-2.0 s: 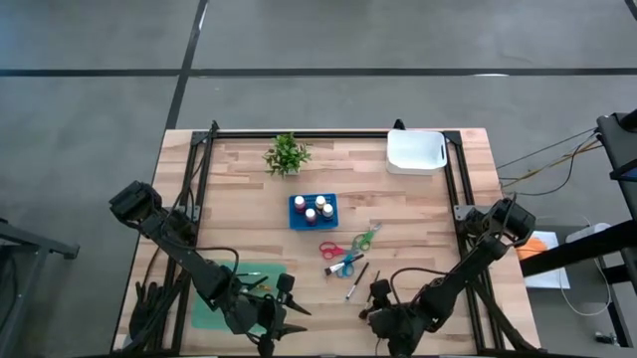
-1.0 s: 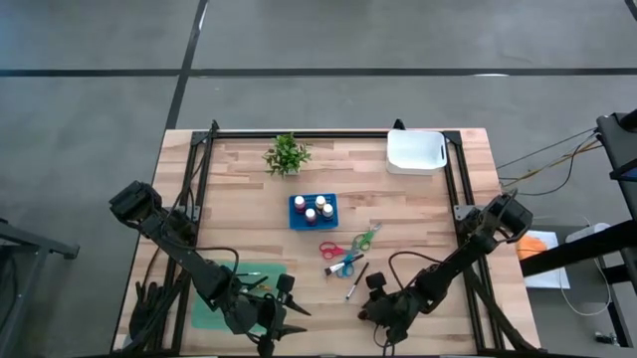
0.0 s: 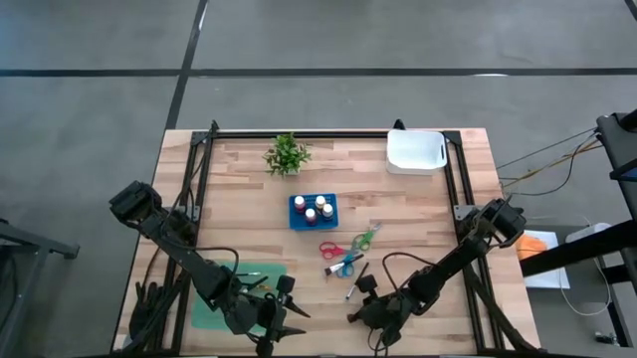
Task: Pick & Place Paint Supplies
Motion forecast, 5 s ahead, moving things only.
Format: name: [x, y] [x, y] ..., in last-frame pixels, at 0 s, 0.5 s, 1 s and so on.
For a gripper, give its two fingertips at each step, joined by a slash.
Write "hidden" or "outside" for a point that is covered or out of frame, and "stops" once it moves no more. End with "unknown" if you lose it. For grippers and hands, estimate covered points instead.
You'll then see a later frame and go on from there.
slim brush with black bristles: hidden hidden hidden hidden hidden hidden hidden [306, 285] [282, 283] hidden hidden
robot's left gripper: [310, 318]/[306, 333] [310, 319]/[305, 333] [309, 321]/[304, 335] [308, 321]/[304, 336] [308, 321]/[303, 336] [308, 321]/[303, 336] [303, 316]/[299, 330] [277, 297]/[275, 312] [269, 287]/[268, 303] stops
robot's right gripper: [359, 318]/[358, 315] [359, 323]/[355, 313] [353, 325]/[348, 314] [350, 324]/[345, 312] [347, 313]/[347, 312] [346, 318]/[346, 318] [332, 324]/[332, 324] [295, 320]/[295, 320] [257, 315]/[257, 315] [246, 311]/[246, 311] [246, 309]/[245, 308]

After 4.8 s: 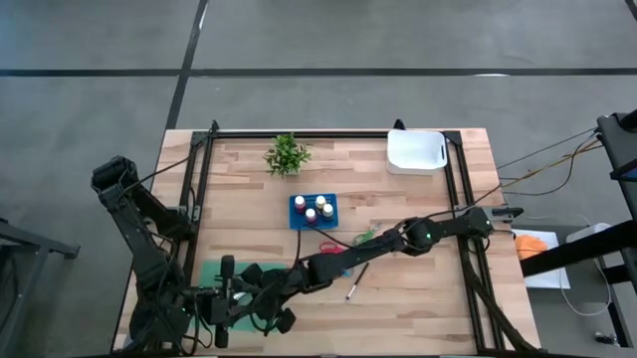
green tray: [238, 296] [238, 296] [240, 296] [256, 301] [269, 305] [259, 309] [252, 311] [249, 312] [245, 313] [234, 314] [228, 314]
slim brush with black bristles: hidden hidden hidden hidden [289, 300] [284, 306] [276, 310] [273, 311] hidden [257, 316] [253, 316]
robot's left gripper: [268, 289]/[266, 305] [268, 289]/[266, 305] [268, 285]/[267, 301] [267, 286]/[267, 302] [267, 289]/[265, 305] [267, 290]/[265, 306] [267, 290]/[265, 305] [299, 299]/[299, 301] [307, 321]/[307, 321] [288, 333]/[288, 333] [297, 308]/[297, 308]
robot's right gripper: [245, 309]/[245, 309] [249, 313]/[243, 304] [278, 309]/[271, 297] [295, 311]/[287, 298] [325, 308]/[319, 296] [306, 312]/[306, 312] [299, 310]/[299, 310] [336, 298]/[336, 298] [363, 299]/[363, 299] stops

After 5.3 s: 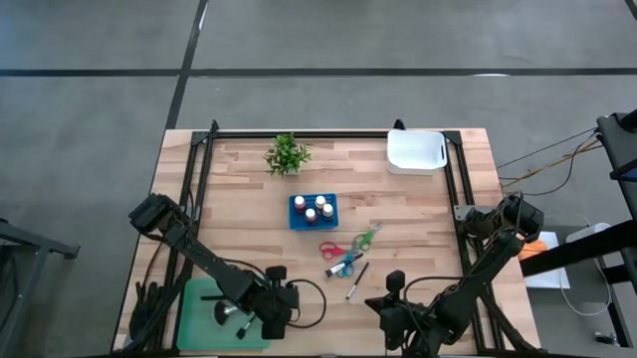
thick black and silver brush: [344, 264] [344, 264] [344, 264] [344, 264] [344, 264] [344, 264] [342, 273] [340, 296] [337, 312] [327, 306] [325, 304]
robot's left gripper: [289, 305]/[289, 305] [301, 318]/[301, 318] [312, 303]/[309, 313] [306, 300]/[302, 315] [303, 300]/[298, 315] [300, 301]/[296, 316] [300, 302]/[295, 317] [308, 296]/[305, 311] [323, 298]/[320, 314] [329, 293]/[326, 311] [332, 299]/[329, 312]
robot's right gripper: [365, 301]/[365, 301] [365, 301]/[365, 301] [361, 287]/[361, 287] [345, 287]/[343, 278] [335, 281]/[331, 272] [326, 279]/[322, 270] [326, 276]/[326, 276] [328, 321]/[328, 321] [325, 340]/[325, 340] [316, 328]/[316, 328] [314, 326]/[314, 326]

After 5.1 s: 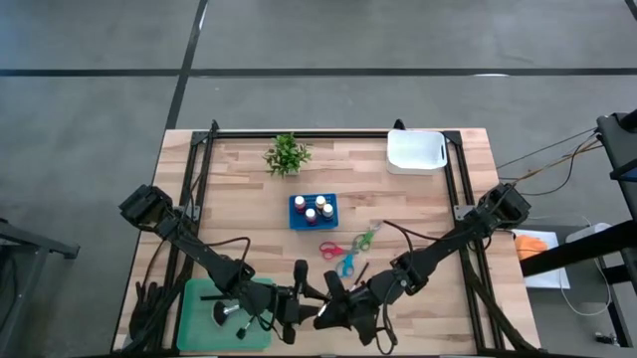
thick black and silver brush: [324, 304] [318, 303] hidden hidden hidden hidden [234, 327] stops
robot's left gripper: [331, 301]/[330, 311] [327, 302]/[326, 306] [287, 299]/[286, 303] [254, 320]/[253, 324] [238, 309]/[238, 318] [274, 317]/[269, 332] [323, 285]/[323, 294] [348, 294]/[349, 302] [348, 295]/[350, 303] [348, 297]/[350, 303] [344, 296]/[344, 296]
robot's right gripper: [314, 326]/[314, 326] [316, 324]/[316, 324] [341, 326]/[340, 324] [347, 327]/[346, 325] [353, 321]/[352, 319] [373, 323]/[372, 321] [386, 322]/[385, 320] [390, 325]/[389, 323] stops

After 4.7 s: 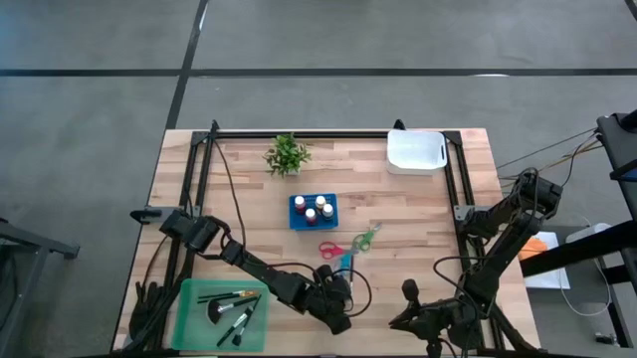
thin black and silver brush: [351, 277] [347, 281] [296, 297] [234, 301] [230, 295] [242, 296] hidden [242, 297] stops
robot's left gripper: [346, 296]/[347, 299] [342, 300]/[342, 300] [289, 318]/[289, 318] [224, 333]/[224, 333] [212, 321]/[213, 329] [258, 343]/[255, 353] [319, 259]/[320, 268] [343, 251]/[343, 259] [328, 279]/[326, 287] [319, 302]/[316, 310] [317, 302]/[314, 310]
robot's right gripper: [390, 327]/[389, 325] [390, 327]/[389, 325] [389, 326]/[388, 324] [389, 327]/[388, 325] [387, 323]/[386, 321] [385, 317]/[385, 315] [386, 303]/[385, 301] [387, 298]/[386, 296] [378, 285]/[378, 283] [358, 272]/[357, 268] [355, 260]/[353, 249]

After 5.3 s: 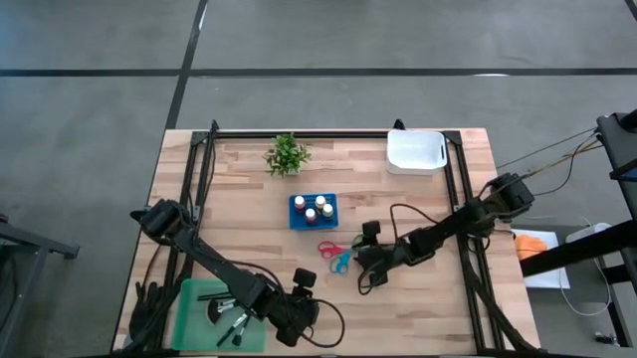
robot's right gripper: [354, 257]/[353, 246] [353, 252]/[352, 242] [353, 251]/[352, 248] [352, 254]/[352, 254] stops

